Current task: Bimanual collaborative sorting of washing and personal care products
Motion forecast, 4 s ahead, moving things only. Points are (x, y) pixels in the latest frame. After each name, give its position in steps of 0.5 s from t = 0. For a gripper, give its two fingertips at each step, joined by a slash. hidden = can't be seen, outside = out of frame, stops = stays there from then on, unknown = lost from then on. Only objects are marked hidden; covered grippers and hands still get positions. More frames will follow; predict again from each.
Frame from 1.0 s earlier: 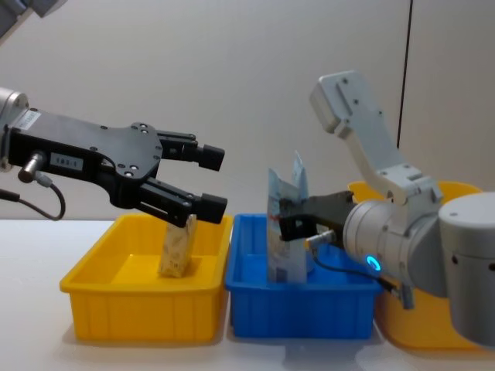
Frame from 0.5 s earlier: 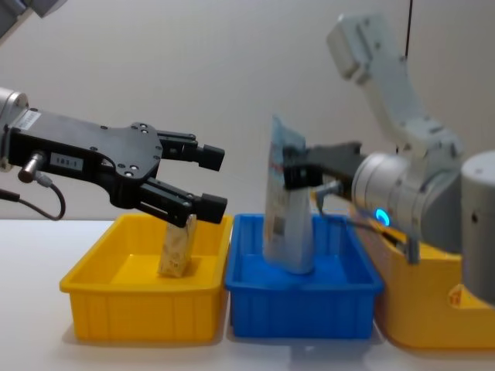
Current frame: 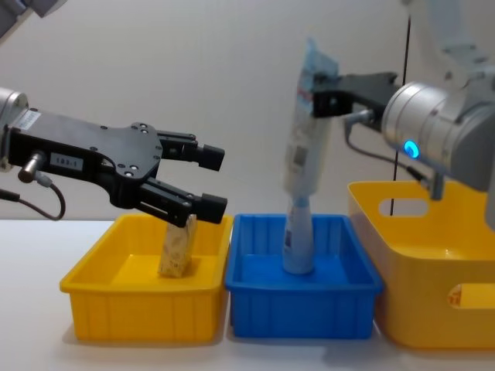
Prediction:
white and light blue tube: (311, 122) (366, 107) (410, 131) (429, 168) (408, 212) (403, 222) stops
right gripper: (316, 83)/(326, 81) (372, 71)/(382, 69) (410, 98)/(420, 96) (427, 130)/(440, 127) (420, 143)/(451, 131) (408, 133)/(453, 118) (393, 116)/(453, 101) (383, 121)/(442, 107) (369, 149)/(420, 135)

